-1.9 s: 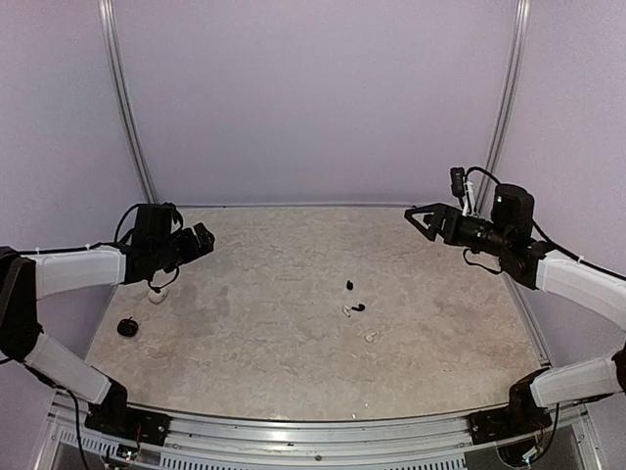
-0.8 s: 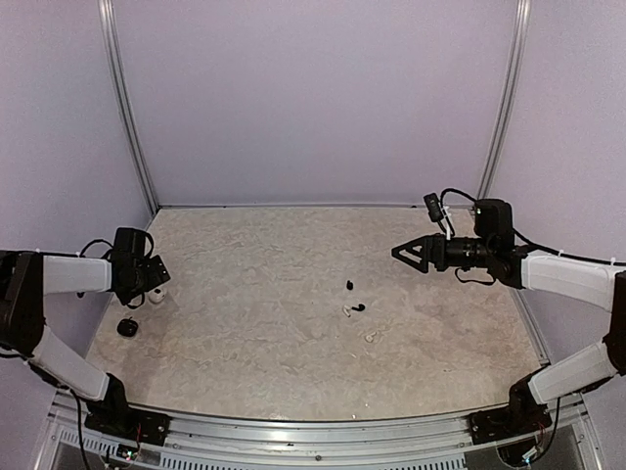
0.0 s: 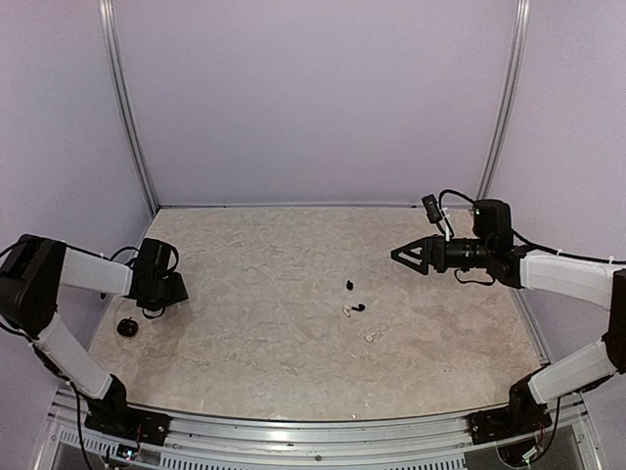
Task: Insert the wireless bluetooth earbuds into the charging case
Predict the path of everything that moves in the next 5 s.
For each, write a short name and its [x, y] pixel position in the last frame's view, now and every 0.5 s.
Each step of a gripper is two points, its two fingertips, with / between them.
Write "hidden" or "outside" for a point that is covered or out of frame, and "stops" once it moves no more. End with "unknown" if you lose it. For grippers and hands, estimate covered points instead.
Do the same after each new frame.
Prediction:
white charging case: hidden hidden hidden hidden [335, 300] hidden hidden [344, 294] [347, 267] [343, 264] [342, 259]
robot's left gripper: [165, 298]/[183, 291] [164, 294]/[184, 288] [194, 286]/[210, 285] [284, 273]/[300, 283] [323, 291]/[337, 310] [338, 309]/[349, 330] [337, 307]/[350, 330] [303, 284]/[332, 321] [296, 267]/[313, 297] [323, 269]/[332, 292] [333, 266]/[342, 285]
robot's right gripper: [393, 254]/[405, 250] [393, 254]/[405, 250] [392, 258]/[403, 255] [392, 265]/[403, 262] [374, 289]/[379, 283] [352, 314]/[356, 309] [345, 319]/[347, 317] [349, 297]/[350, 293] [355, 271]/[352, 264] [350, 271]/[346, 262] [349, 266]/[345, 257]

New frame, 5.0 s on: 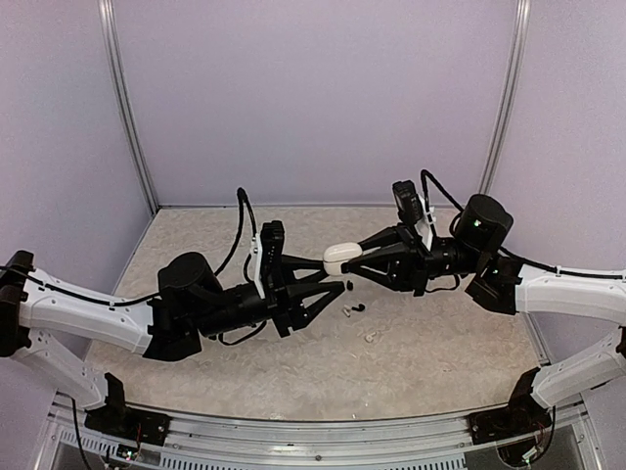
white charging case: [342, 258] [342, 261] [342, 267] [343, 282] [346, 279] [345, 282] [343, 276] [341, 270] stops
robot's left gripper: [334, 266]/[342, 285] [335, 258]/[342, 273] [337, 266]/[340, 275] [338, 281]/[341, 291] [342, 280]/[344, 289] [341, 282]/[344, 292] [337, 274]/[344, 296] [336, 270]/[342, 289] [341, 275]/[346, 291] stops
robot's right gripper: [349, 266]/[345, 257] [348, 269]/[345, 261] [354, 278]/[348, 261] [355, 284]/[350, 269] [353, 287]/[350, 277] [353, 288]/[349, 274] [352, 284]/[349, 275] [351, 267]/[348, 258] stops

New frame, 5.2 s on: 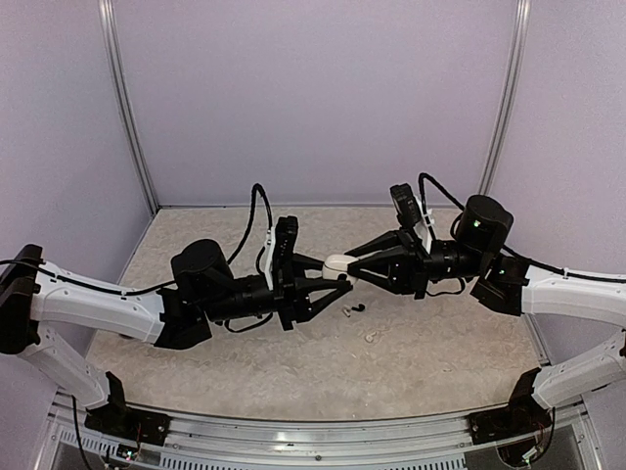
white charging case: [340, 269] [342, 275] [345, 284] [344, 287] [337, 288] [335, 289] [327, 291] [306, 289] [289, 283] [284, 282] [282, 283]
robot's left gripper: [345, 271]/[349, 285] [347, 277]/[349, 286] [349, 286]/[353, 297] [349, 297]/[352, 308] [337, 297]/[340, 308] [339, 299]/[342, 310] [332, 299]/[335, 308] [306, 300]/[309, 309] [288, 289]/[292, 296] stops
robot's right gripper: [349, 269]/[346, 261] [350, 274]/[344, 257] [350, 275]/[345, 257] [352, 264]/[349, 247] [361, 270]/[357, 247] [349, 277]/[348, 258] [351, 277]/[350, 256] [367, 273]/[373, 256] [342, 293]/[350, 283] [340, 304]/[347, 297] [341, 313]/[348, 307]

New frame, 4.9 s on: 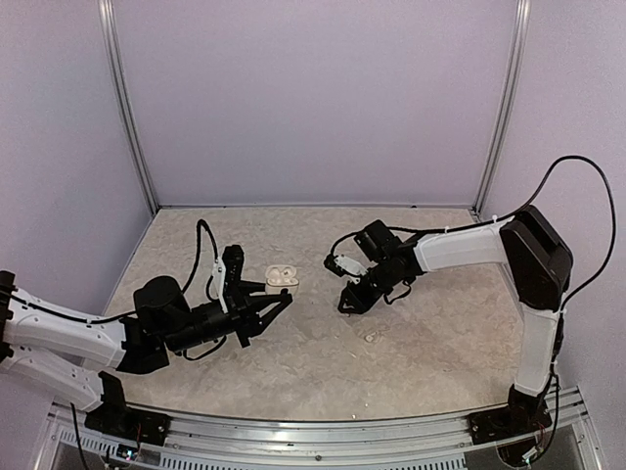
white charging case: [282, 280] [285, 293] [276, 316] [273, 316] [270, 316] [266, 315] [262, 315] [261, 314] [261, 313] [260, 312] [257, 309]
white earbud: [346, 311] [345, 320] [343, 351] [342, 357] [340, 362] [338, 366] [345, 377] hidden hidden hidden hidden
robot's left gripper: [284, 289]/[289, 296] [287, 300]/[292, 309] [277, 319]/[281, 331] [274, 319]/[278, 330] [270, 316]/[275, 328] [267, 317]/[272, 329] [263, 316]/[267, 327] [262, 315]/[267, 327] [262, 315]/[267, 327] [262, 314]/[266, 325] [257, 312]/[262, 323]
robot's right gripper: [341, 310]/[348, 303] [338, 320]/[343, 315] [337, 350]/[341, 345] [335, 362]/[340, 355] [329, 357]/[336, 348] [327, 366]/[333, 356] [329, 376]/[333, 368] [350, 396]/[355, 382] [366, 393]/[370, 379] [357, 395]/[363, 378] [352, 395]/[356, 380]

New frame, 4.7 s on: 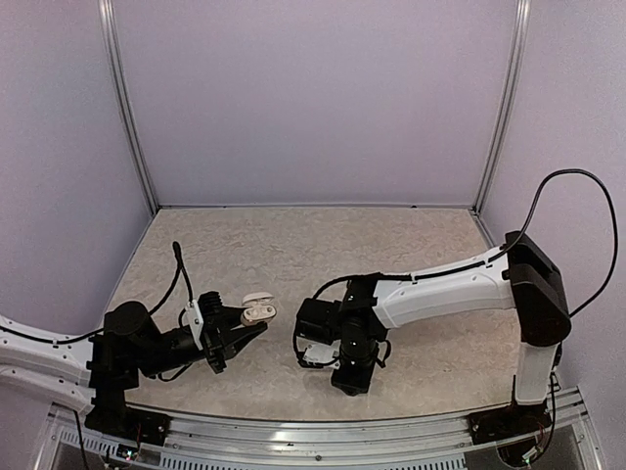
white charging case: [258, 309] [256, 309] [253, 303] [248, 293] [248, 283] [251, 282] [251, 278] [249, 274] [247, 269] stops
white earbud: hidden hidden hidden hidden [298, 273] [263, 268] [250, 264] hidden hidden hidden hidden
robot's left gripper: [260, 312]/[264, 323] [257, 312]/[262, 323] [256, 311]/[261, 322] [250, 296]/[256, 306] [253, 290]/[260, 299] [255, 285]/[261, 294] [258, 283]/[265, 292] [254, 274]/[262, 282] stops
robot's right gripper: [350, 394]/[355, 378] [353, 394]/[357, 381] [354, 391]/[356, 383] [335, 331]/[339, 324] [300, 263]/[305, 256] [257, 281]/[261, 274] [246, 267]/[251, 261] [242, 266]/[247, 260] [240, 267]/[246, 262] [237, 265]/[242, 260] [234, 268]/[240, 263]

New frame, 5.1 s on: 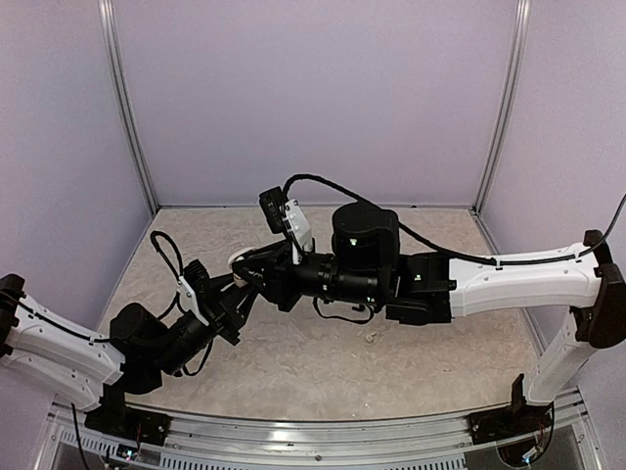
white charging case: [246, 267] [246, 267] [247, 269] [250, 271] [251, 272] [253, 275] [251, 276] [252, 280] stops
robot's left gripper: [252, 271]/[260, 279] [252, 271]/[261, 279] [254, 272]/[262, 281] [256, 273]/[263, 282] [257, 275]/[264, 285] [259, 281]/[265, 291] [255, 281]/[261, 291] [257, 286]/[262, 296] stops
robot's right gripper: [233, 268]/[242, 262] [232, 270]/[243, 261] [233, 267]/[249, 256] [250, 278]/[266, 260] [282, 258]/[306, 224] [296, 286]/[323, 236] [346, 299]/[367, 271] [357, 333]/[375, 314] [355, 344]/[368, 330] [366, 361]/[378, 350] [363, 337]/[374, 325]

